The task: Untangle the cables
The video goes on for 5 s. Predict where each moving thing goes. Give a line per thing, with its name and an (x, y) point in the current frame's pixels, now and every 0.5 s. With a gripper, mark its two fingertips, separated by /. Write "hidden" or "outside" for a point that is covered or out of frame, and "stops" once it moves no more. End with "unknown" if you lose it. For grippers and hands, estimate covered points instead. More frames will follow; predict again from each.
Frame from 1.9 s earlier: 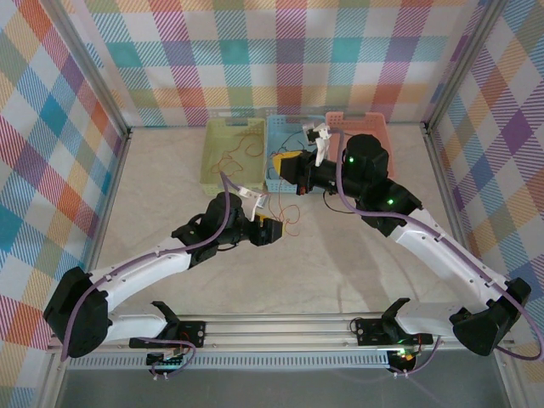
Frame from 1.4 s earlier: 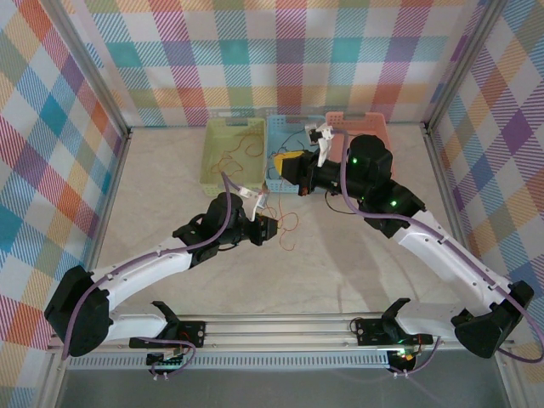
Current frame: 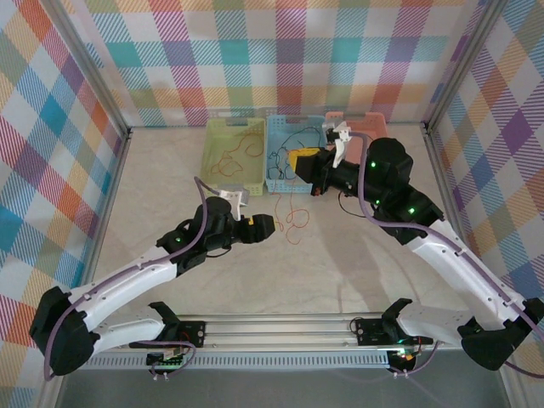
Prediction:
thin orange cable: (291, 212) (291, 212) (291, 211) (291, 211) (294, 205) (300, 202) (294, 206) (286, 207) (292, 205) (284, 214) (263, 192)
robot's left gripper: (257, 222)/(274, 222) (268, 230)/(280, 226) (277, 231)/(288, 227) (273, 229)/(273, 229) (240, 224)/(240, 224) (231, 225)/(250, 223) (256, 209)/(274, 216) (280, 198)/(296, 211) (289, 196)/(295, 200) (284, 195)/(285, 195) (260, 192)/(260, 192)
robot's right gripper: (290, 156)/(290, 156) (288, 157)/(288, 156) (288, 158)/(288, 158) (290, 158)/(290, 158) (316, 152)/(317, 152) (301, 153)/(302, 153) (291, 156)/(292, 156) (287, 159)/(287, 159) (287, 161)/(287, 160) (287, 166)/(298, 160) (308, 208)/(328, 201)

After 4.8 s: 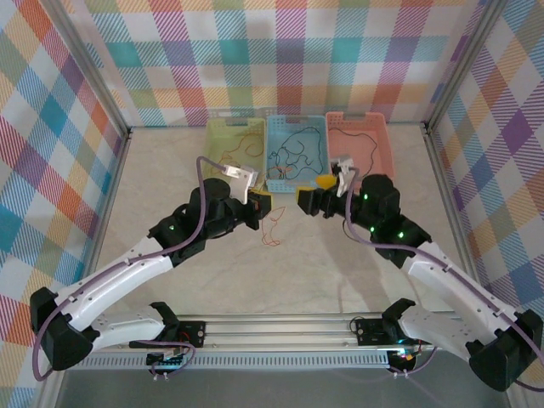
thin orange cable: (272, 216) (249, 155) (245, 116) (240, 125) (234, 151) stops
robot's left gripper: (271, 196)/(272, 196) (247, 147)/(247, 147) (238, 105)/(238, 105) (236, 109)/(237, 109) (225, 140)/(240, 136) (193, 150)/(211, 144) (174, 197)/(203, 191) (172, 213)/(202, 211) (170, 206)/(199, 204) (177, 202)/(205, 201) (177, 201)/(204, 200)
robot's right gripper: (298, 188)/(316, 179) (309, 214)/(328, 209) (308, 216)/(326, 212) (308, 215)/(325, 211) (307, 214)/(324, 210) (308, 211)/(326, 207) (340, 187)/(375, 179) (364, 210)/(396, 211) (370, 202)/(400, 206) (361, 192)/(390, 192) (362, 193)/(390, 194)

